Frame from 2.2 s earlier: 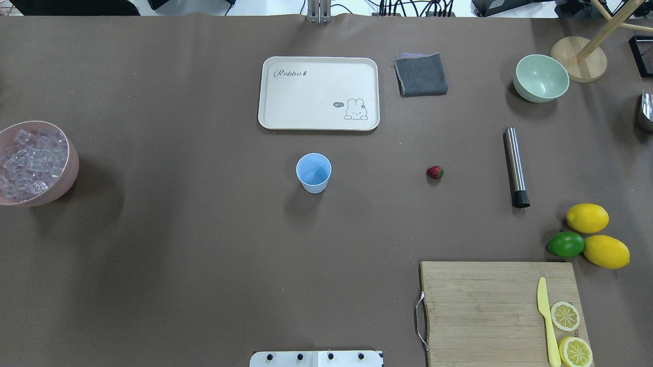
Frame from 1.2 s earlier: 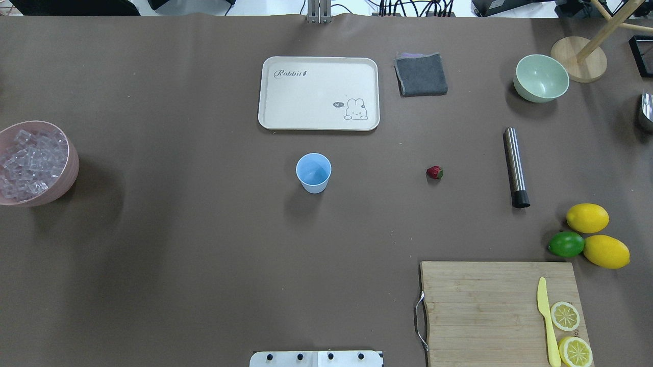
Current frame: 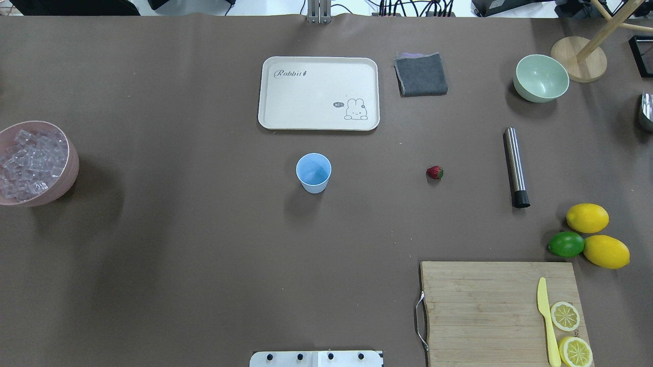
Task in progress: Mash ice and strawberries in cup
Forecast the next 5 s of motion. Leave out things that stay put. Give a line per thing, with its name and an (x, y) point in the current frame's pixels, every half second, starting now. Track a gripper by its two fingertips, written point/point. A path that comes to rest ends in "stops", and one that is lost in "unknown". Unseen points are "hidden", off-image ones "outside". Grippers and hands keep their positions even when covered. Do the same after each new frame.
robot's left gripper: outside outside outside outside outside outside outside/(19, 162) (1, 180)/(30, 173) (17, 187)/(42, 181) (24, 188)/(44, 183) (29, 186)/(46, 182)

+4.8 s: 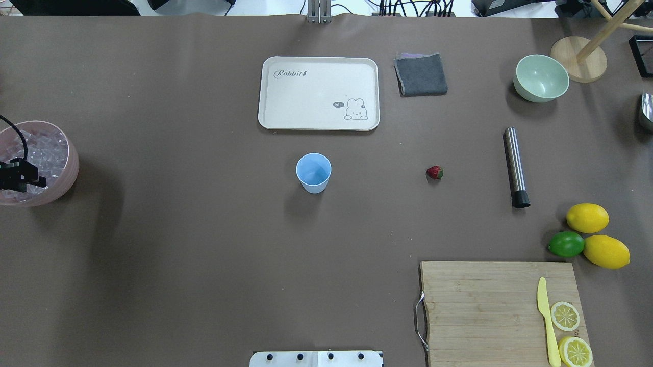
clear ice cube: (38, 188) (39, 187) (46, 173) (77, 148) (175, 139) (281, 159) (313, 165) (320, 170) (318, 174) (316, 179) (315, 181)
robot's left gripper: (27, 187)/(45, 182) (34, 184)/(44, 182) (34, 179)/(43, 177) (69, 139)/(79, 137) (177, 132)/(187, 129) (278, 155)/(289, 153) (308, 159)/(319, 157) (298, 160)/(329, 154) (215, 134)/(250, 122) (104, 133)/(139, 116) (29, 148)/(65, 126)

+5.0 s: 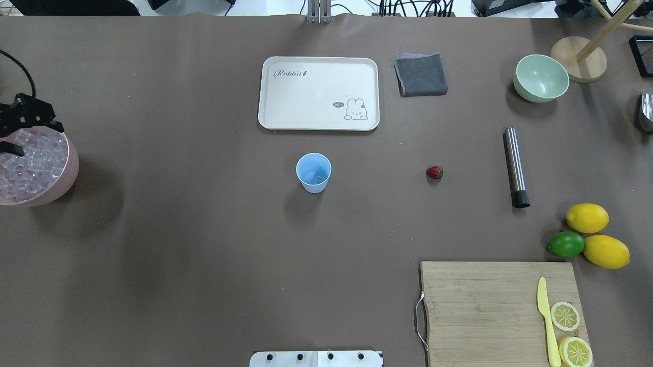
clear ice cube: (53, 172) (53, 172) (53, 172) (53, 172) (53, 172) (53, 173) (51, 177) (49, 181) (50, 168) (72, 148) (163, 148)
robot's left gripper: (23, 151)/(60, 130) outside/(25, 149) outside/(25, 148) (17, 182)/(44, 154) (30, 187)/(56, 159) (37, 192)/(61, 165) (46, 193)/(67, 169) (55, 186)/(63, 178) (39, 170)/(47, 162) (64, 142)/(71, 133) (158, 141)/(167, 133)

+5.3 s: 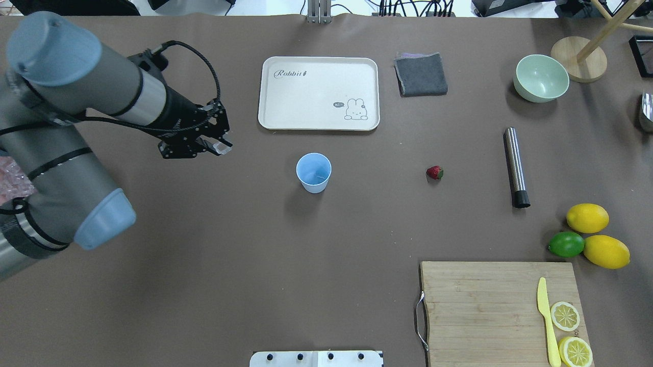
clear ice cube: (221, 148) (270, 159) (300, 169) (309, 172) stops
robot's left gripper: (218, 150)/(228, 142) (270, 160)/(280, 154) (296, 169)/(306, 164) (303, 165)/(313, 160) (287, 163)/(320, 146) (212, 140)/(251, 137) (109, 124)/(145, 137) (11, 129)/(50, 142) outside/(31, 141) (4, 141)/(41, 133) (4, 144)/(39, 136)

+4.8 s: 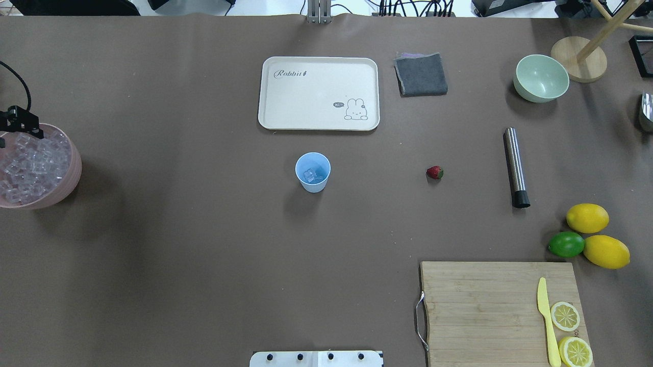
clear ice cube: (22, 141) (22, 142) (22, 144) (56, 142) (117, 136) (179, 130) (244, 140) (302, 161) (315, 175) (310, 176) (309, 176)
robot's left gripper: (5, 142)/(41, 134) (5, 145)/(38, 137) (16, 144)/(32, 140) (12, 134)/(22, 131) (27, 110)/(37, 106) (148, 117)/(158, 114) (254, 144)/(264, 141) (298, 161)/(307, 157) (306, 172)/(323, 166) (266, 162)/(304, 147) (182, 147)/(223, 140)
robot's right gripper: outside outside outside outside outside outside outside outside (573, 160)/(594, 148) (482, 168)/(509, 154) (435, 180)/(465, 166)

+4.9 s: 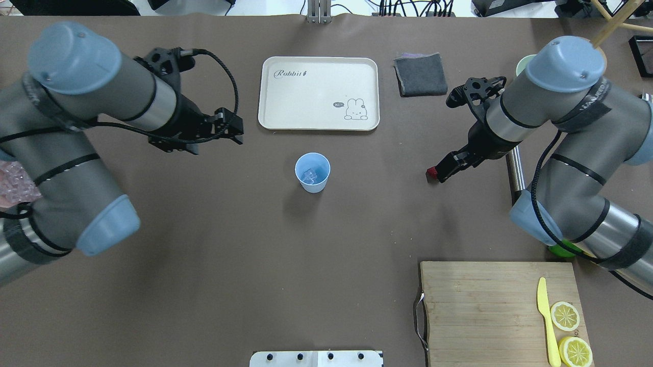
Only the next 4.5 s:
red strawberry: (435, 172) (435, 172) (435, 172) (429, 169) (403, 159) (347, 153) (320, 166) (313, 167) (317, 172) (317, 172)
robot's left gripper: (200, 150)/(240, 140) (113, 152)/(155, 150) (103, 154)/(145, 152) (101, 152)/(143, 151) (43, 133)/(85, 138) outside outside outside outside outside
robot's right gripper: (440, 179)/(469, 165) (426, 177)/(452, 164) (422, 176)/(443, 166) (426, 174)/(437, 169) (395, 156)/(406, 152) (335, 152)/(348, 150) (304, 167)/(317, 165) (303, 166)/(316, 164) (299, 159)/(335, 155) (375, 132)/(412, 130)

